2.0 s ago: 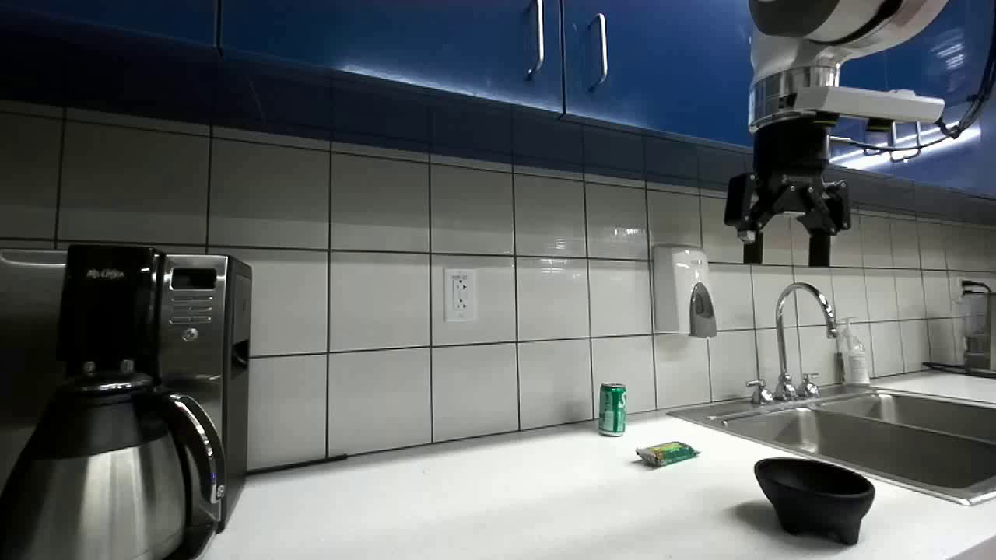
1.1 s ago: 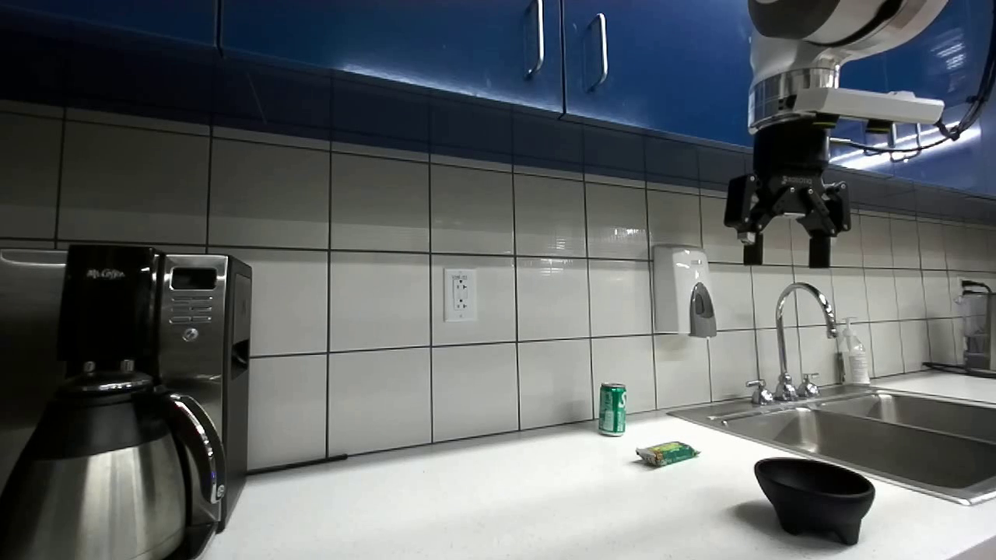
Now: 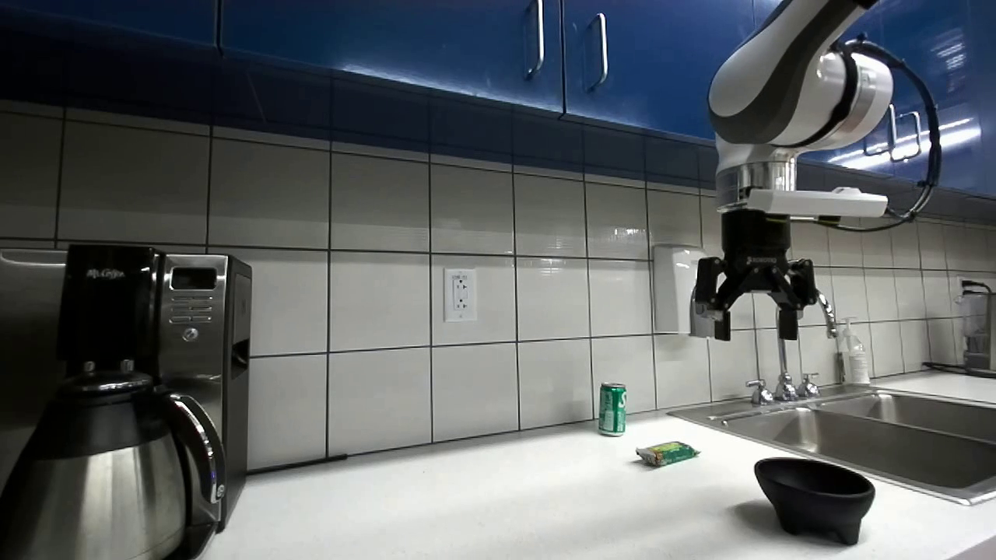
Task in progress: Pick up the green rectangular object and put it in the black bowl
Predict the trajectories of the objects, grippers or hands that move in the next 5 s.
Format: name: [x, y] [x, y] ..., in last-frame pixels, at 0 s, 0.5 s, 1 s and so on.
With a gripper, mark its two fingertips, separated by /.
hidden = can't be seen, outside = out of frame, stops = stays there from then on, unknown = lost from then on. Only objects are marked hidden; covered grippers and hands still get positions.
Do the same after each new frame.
gripper: [784, 339]/[726, 340] [769, 372]/[710, 374] [747, 382]/[687, 383] [720, 386]/[662, 385] [704, 398]/[649, 397] [693, 406]/[641, 403] [695, 421]/[644, 417] [696, 434]/[646, 430] [697, 445]/[648, 442] [698, 456]/[649, 453] [686, 459]/[656, 456]

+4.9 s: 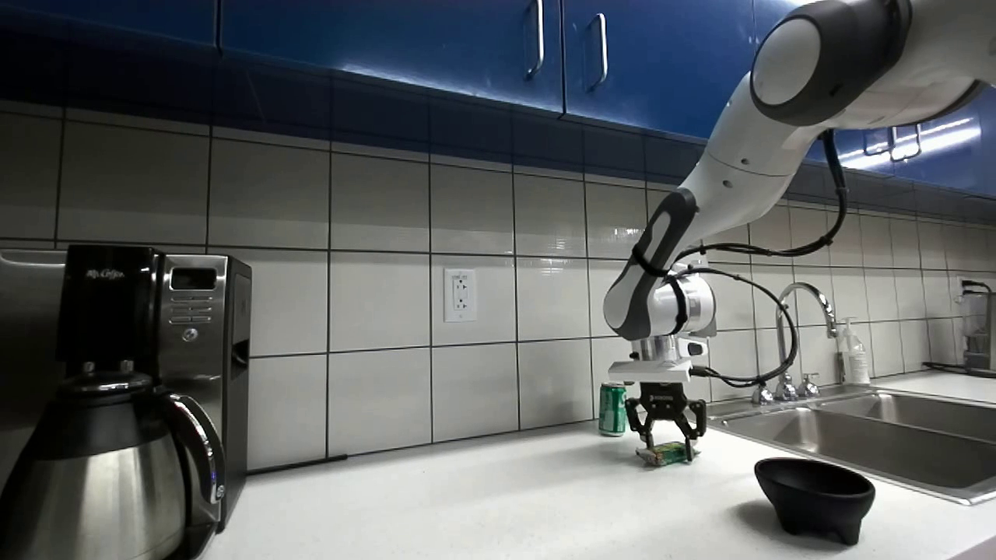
green snack bar packet: [668, 453] [669, 452] [668, 436] [684, 420] [701, 405] [719, 390] [769, 394] [797, 414] [812, 431] [826, 448] [835, 460]
gripper: [690, 459]/[653, 455] [683, 457]/[661, 455] [681, 443]/[660, 441] [686, 421]/[664, 419] [703, 405]/[679, 405] [732, 396]/[705, 396] [778, 397]/[749, 398] [806, 416]/[776, 418] [812, 421]/[783, 424] [829, 445]/[798, 449] [840, 461]/[809, 466]

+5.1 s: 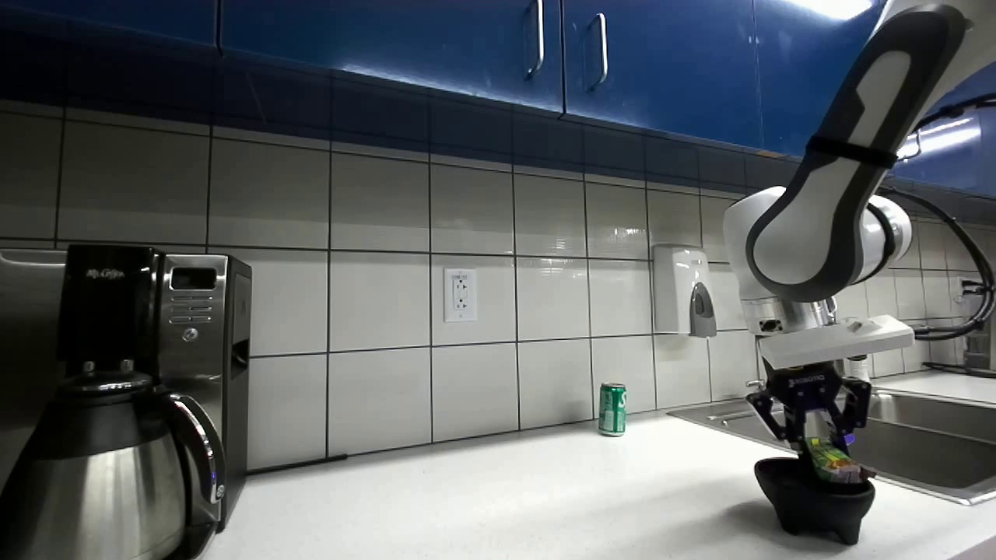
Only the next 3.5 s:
green snack bar packet: [836, 462] [812, 470] stops
gripper: [840, 461]/[809, 467] [839, 450]/[790, 457] [833, 433]/[763, 442] [825, 406]/[752, 409] [840, 391]/[772, 396] [824, 388]/[763, 395] stops

